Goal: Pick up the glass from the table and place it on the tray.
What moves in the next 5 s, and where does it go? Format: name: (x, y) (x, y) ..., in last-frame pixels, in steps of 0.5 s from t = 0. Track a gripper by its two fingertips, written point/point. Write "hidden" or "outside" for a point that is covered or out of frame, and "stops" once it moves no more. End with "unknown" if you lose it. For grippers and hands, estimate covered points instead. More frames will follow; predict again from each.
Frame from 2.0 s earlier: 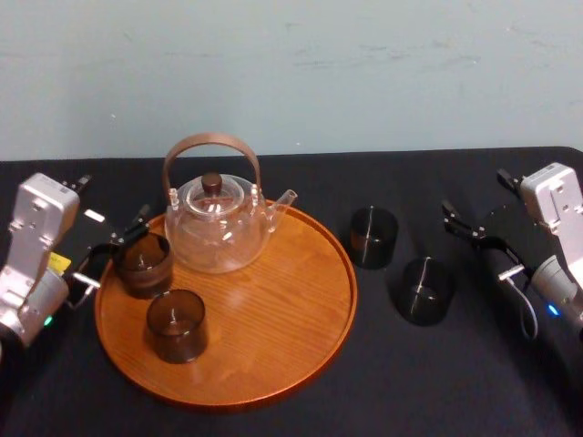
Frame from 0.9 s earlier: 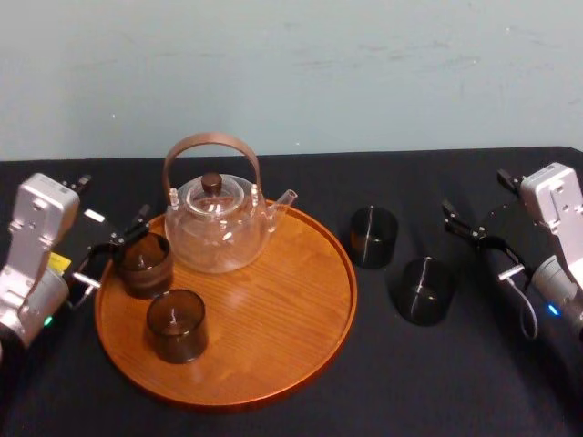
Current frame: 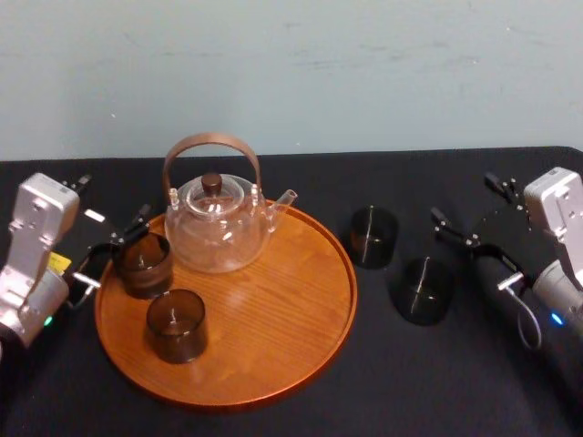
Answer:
smoky glass cup: (425, 291) (425, 291) (425, 291) (425, 291) (425, 291) (425, 291) (425, 290) (425, 290) (426, 289) (422, 288) (402, 285)
robot's right gripper: (436, 208)/(486, 178) (432, 256)/(483, 223) (436, 288)/(485, 255) (426, 302)/(473, 271) (421, 296)/(466, 267) (414, 294)/(457, 265) (404, 292)/(446, 264) (400, 288)/(441, 261) (401, 287)/(439, 262) (402, 287)/(439, 262) (394, 277)/(433, 248)

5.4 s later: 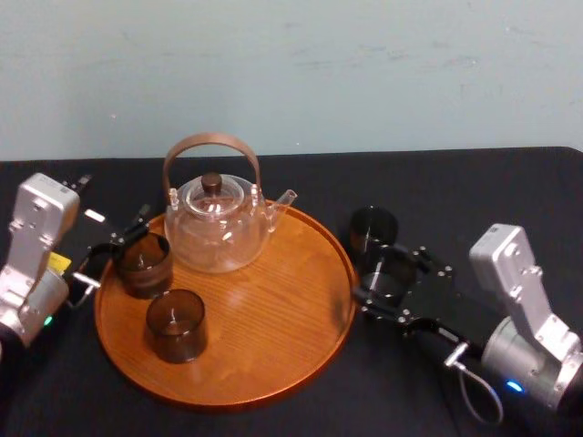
smoky glass cup: (386, 282) (336, 293) (286, 303) (279, 313) (278, 317) (269, 323) (263, 327) stops
robot's right gripper: (354, 286)/(392, 250) (283, 309)/(318, 266) (258, 309)/(291, 267) (253, 320)/(285, 278) (252, 324)/(284, 283) (243, 331)/(275, 289) (237, 336)/(268, 294) (237, 337)/(268, 295) (237, 341)/(271, 295) (242, 327)/(277, 280) (252, 314)/(288, 265)

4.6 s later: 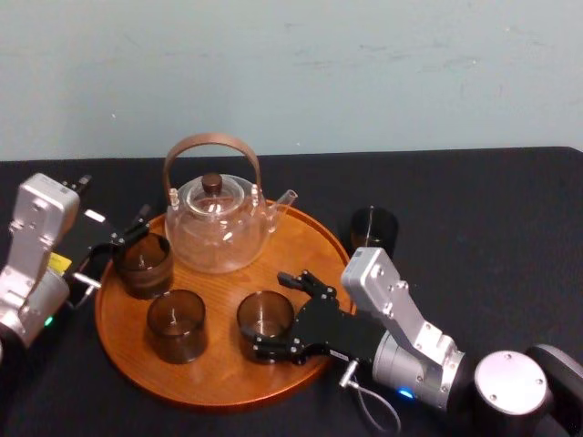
robot's right gripper: (243, 325)/(278, 277) (257, 312)/(294, 262) (310, 302)/(349, 256) (357, 294)/(401, 254) (381, 291)/(426, 257) (394, 280)/(440, 251) (399, 256)/(445, 230) (374, 246)/(417, 219) (362, 243)/(404, 216) (359, 239)/(400, 211) (354, 233)/(395, 207)

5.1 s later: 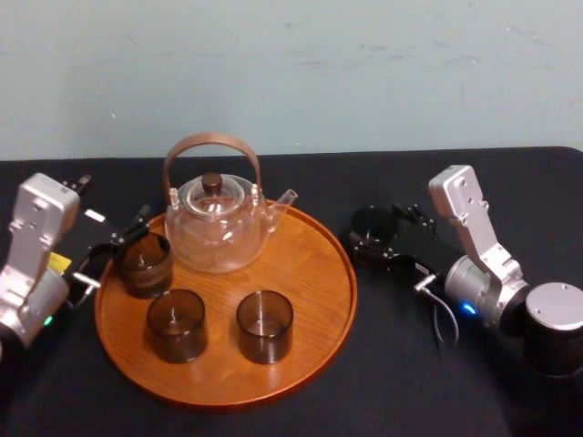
smoky glass cup: (373, 238) (373, 238) (373, 238) (372, 238) (372, 238) (372, 238) (372, 237) (373, 233) (362, 228) (336, 235) (318, 248)
robot's right gripper: (353, 233)/(393, 206) (345, 233)/(384, 206) (344, 233)/(384, 206) (346, 231)/(382, 207) (346, 231)/(382, 207) (346, 231)/(382, 207) (346, 231)/(382, 207) (348, 227)/(384, 202) (338, 217)/(375, 190) (310, 231)/(346, 200) (293, 244)/(327, 212)

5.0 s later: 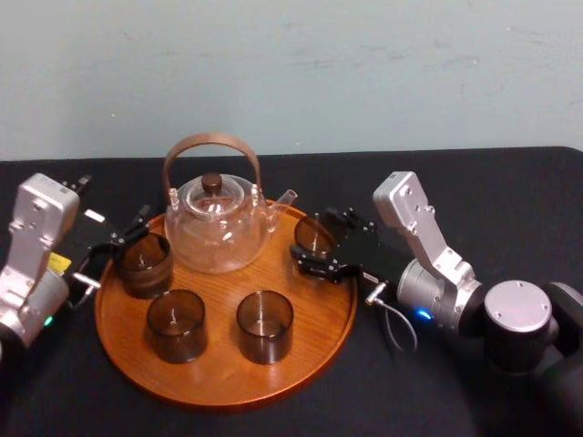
smoky glass cup: (318, 248) (310, 256) stops
robot's right gripper: (293, 244)/(327, 212) (283, 256)/(315, 224) (282, 259)/(314, 227) (282, 264)/(315, 231) (285, 252)/(321, 217) (289, 243)/(326, 209) (325, 226)/(365, 194) (389, 216)/(434, 191) (421, 217)/(468, 197) stops

